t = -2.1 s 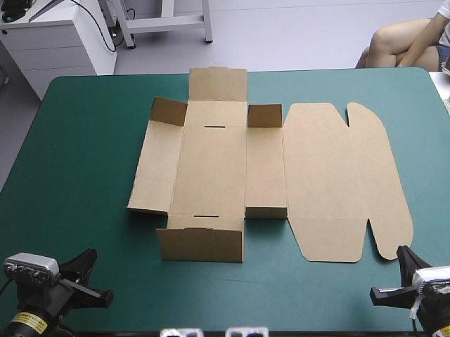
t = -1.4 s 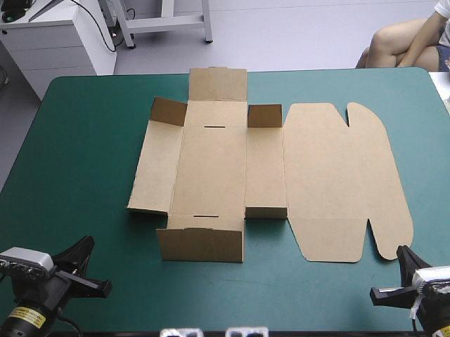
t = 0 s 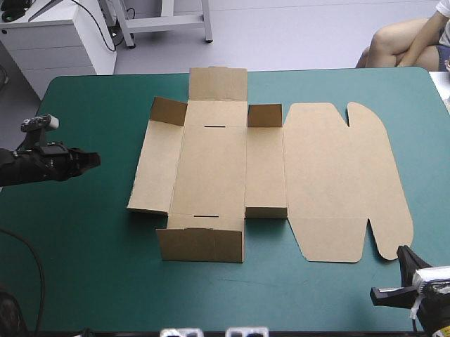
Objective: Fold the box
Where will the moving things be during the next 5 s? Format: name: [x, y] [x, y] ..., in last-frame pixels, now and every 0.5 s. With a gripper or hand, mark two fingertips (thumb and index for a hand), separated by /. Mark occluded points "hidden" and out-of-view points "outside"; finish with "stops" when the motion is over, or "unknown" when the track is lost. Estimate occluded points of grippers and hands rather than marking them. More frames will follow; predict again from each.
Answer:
brown cardboard box: [270, 173] [270, 173] [270, 173] [270, 173] [267, 174] [262, 175] [256, 177] [239, 187] [241, 214] [271, 217] [281, 226]
left gripper: [98, 157]/[99, 161] [104, 153]/[97, 161] [124, 158]/[110, 169] [151, 169]/[135, 180] [157, 172]/[142, 181] [151, 172]/[141, 177] [146, 170]/[140, 172] [155, 144]/[151, 144] [186, 139]/[185, 134] [226, 128]/[226, 124] [229, 135]/[229, 130]
person's hand: outside outside outside [370, 60]/[355, 54] [379, 55]/[366, 52] [393, 47]/[382, 49] [406, 39]/[397, 46] outside outside outside outside

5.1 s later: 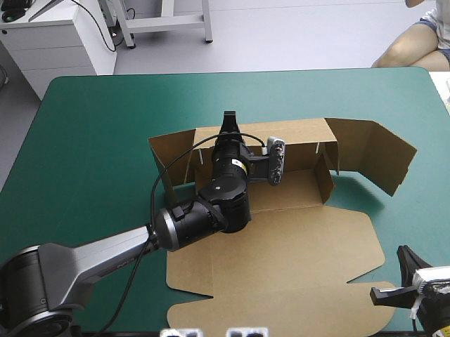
brown cardboard box: [283, 227] [280, 230] [279, 231] [277, 232] [276, 232] [274, 232] [270, 231] [267, 230] stops
left gripper: [229, 137]/[229, 131] [229, 148]/[230, 141] [229, 154]/[230, 147] [229, 154]/[230, 147] [229, 154]/[229, 147] stops
right gripper: [400, 247]/[405, 246] [400, 247]/[405, 246] [393, 230]/[397, 230] [376, 187]/[379, 188] [359, 144]/[360, 147] [350, 127]/[350, 131] [350, 140]/[351, 145] [349, 152]/[349, 156] [343, 171]/[343, 175] [332, 186]/[333, 190] [315, 196]/[315, 200]

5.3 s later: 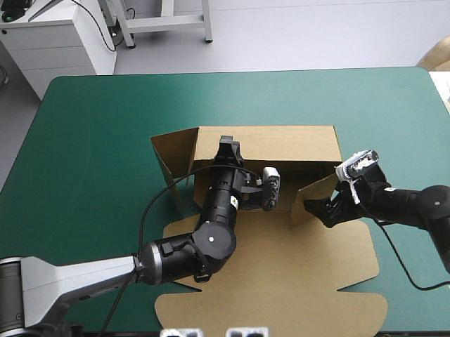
brown cardboard box: [266, 230] [268, 227] [269, 225] [267, 224] [274, 225] [275, 227] [275, 227] [281, 220] [280, 216] stops
left gripper: [228, 151]/[229, 144] [228, 151]/[229, 144] [228, 151]/[229, 144] [228, 151]/[229, 144] [233, 152]/[235, 144] [234, 152]/[236, 144] [234, 152]/[236, 143] [238, 161]/[244, 131] [255, 185]/[263, 155] [247, 187]/[245, 159] [182, 164]/[175, 140]
right gripper: [304, 202]/[305, 206] [308, 186]/[309, 190] [314, 179]/[315, 183] [315, 173]/[323, 168] [307, 171]/[331, 158] [312, 166]/[334, 155] [319, 163]/[333, 154] [322, 152]/[330, 148] [323, 147]/[329, 144] stops

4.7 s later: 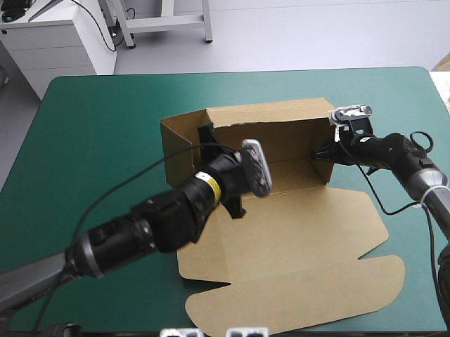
brown cardboard box: [279, 214] [280, 215] [279, 215] [270, 216] [266, 222] [268, 228] [271, 226] stops
left gripper: [231, 178]/[220, 150] [134, 151]/[130, 129] [55, 129]/[55, 113] [48, 126]/[47, 116] [43, 122]/[41, 115] [41, 119]/[39, 112] [42, 119]/[39, 112] [42, 119]/[40, 112] [45, 121]/[42, 114] [48, 123]/[45, 116] [49, 124]/[47, 117]
right gripper: [323, 145]/[329, 143] [323, 145]/[329, 143] [323, 146]/[329, 144] [321, 146]/[328, 145] [322, 155]/[329, 153] [321, 163]/[328, 162] [312, 156]/[319, 154] [303, 148]/[321, 147] [300, 137]/[333, 136] [303, 142]/[334, 140] [304, 169]/[327, 166]

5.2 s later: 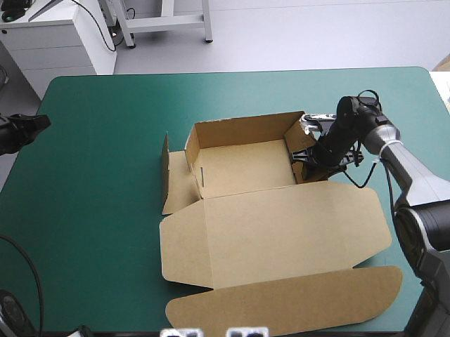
brown cardboard box: [271, 226] [275, 209] [255, 188] [246, 186] [270, 183] [286, 184] [286, 186] [286, 188] [278, 186] [278, 176] [278, 171]
left gripper: [50, 124]/[47, 117] [51, 126]/[49, 119] [88, 132]/[86, 126] [137, 138]/[136, 133] [175, 137]/[173, 133] [187, 136]/[187, 131] [185, 137]/[192, 127] [184, 138]/[196, 124] [187, 141]/[199, 128] [185, 137]/[197, 132] [188, 132]/[203, 126]
right gripper: [304, 178]/[325, 175] [319, 157]/[330, 154] [314, 137]/[321, 136] [301, 131]/[308, 130] [315, 131]/[322, 130] [326, 134]/[333, 132] [326, 135]/[333, 134] [326, 137]/[333, 135] [315, 133]/[322, 132] [312, 125]/[319, 123] [311, 120]/[318, 117]

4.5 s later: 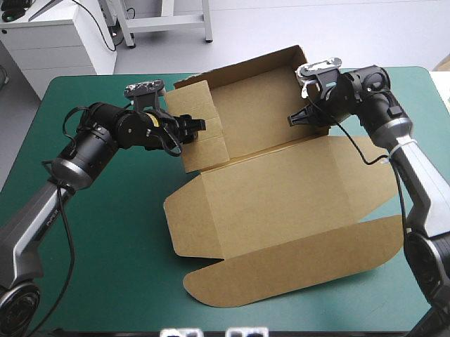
brown cardboard box: [278, 177] [278, 172] [278, 169] [276, 170] [272, 173] [268, 175] [264, 194] [260, 219] stops
left gripper: [185, 137]/[197, 132] [187, 133]/[202, 126] [191, 129]/[207, 122] [188, 128]/[207, 122] [182, 130]/[200, 125] [177, 131]/[191, 127] [181, 144]/[192, 142] [189, 161]/[201, 162] [188, 164]/[205, 165] [187, 166]/[210, 168] [187, 159]/[212, 161]
right gripper: [312, 126]/[319, 124] [311, 120]/[318, 118] [311, 119]/[319, 117] [308, 121]/[315, 119] [308, 123]/[315, 121] [311, 126]/[318, 124] [312, 147]/[319, 146] [312, 174]/[319, 173] [310, 173]/[317, 172] [308, 172]/[315, 171] [302, 161]/[319, 158]

